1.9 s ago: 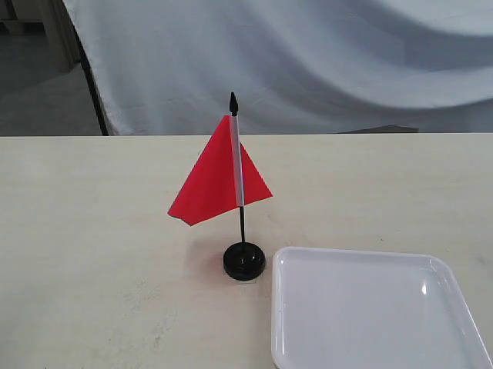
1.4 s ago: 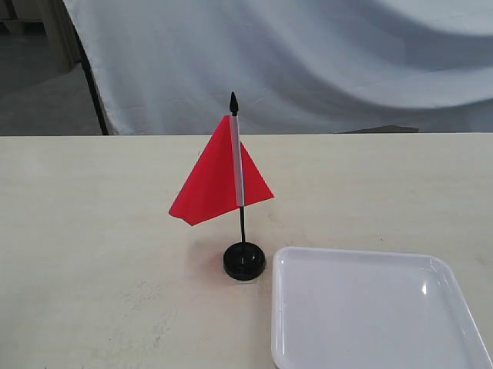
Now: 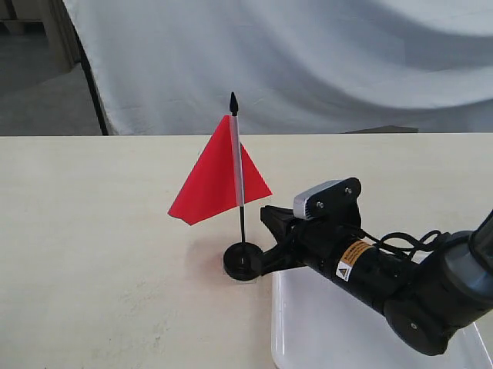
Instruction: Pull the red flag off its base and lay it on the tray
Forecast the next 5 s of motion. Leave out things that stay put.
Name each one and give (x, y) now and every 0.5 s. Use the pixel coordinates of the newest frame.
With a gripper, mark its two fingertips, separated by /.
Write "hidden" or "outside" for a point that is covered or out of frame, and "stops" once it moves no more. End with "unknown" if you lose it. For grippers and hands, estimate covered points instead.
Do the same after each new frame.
red flag on a pole: (223, 175) (223, 175) (223, 175) (226, 165) (273, 156) (442, 218) (451, 273) (435, 273) (424, 289) (421, 298) (421, 298)
robot's right gripper: (266, 213)/(266, 213) (244, 218)/(281, 200) (219, 220)/(257, 197) (222, 219)/(239, 207) (247, 168)/(249, 168) (353, 234)/(355, 235) (393, 277)/(394, 279) (339, 273)/(341, 275) (338, 273)/(356, 300) (333, 248)/(360, 287) (267, 220)/(268, 219)

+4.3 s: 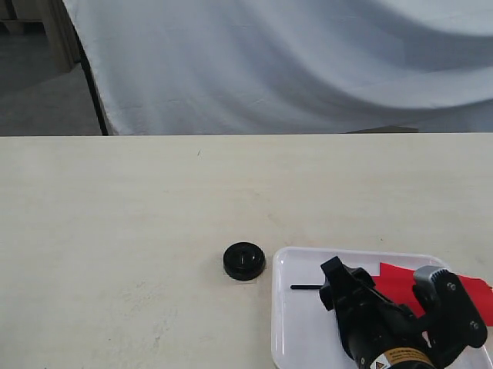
robot's right gripper: (334, 266)/(360, 307) (302, 208)/(304, 208) (300, 214)/(301, 214) (237, 205)/(238, 205) (451, 222)/(451, 222) outside outside outside outside outside outside

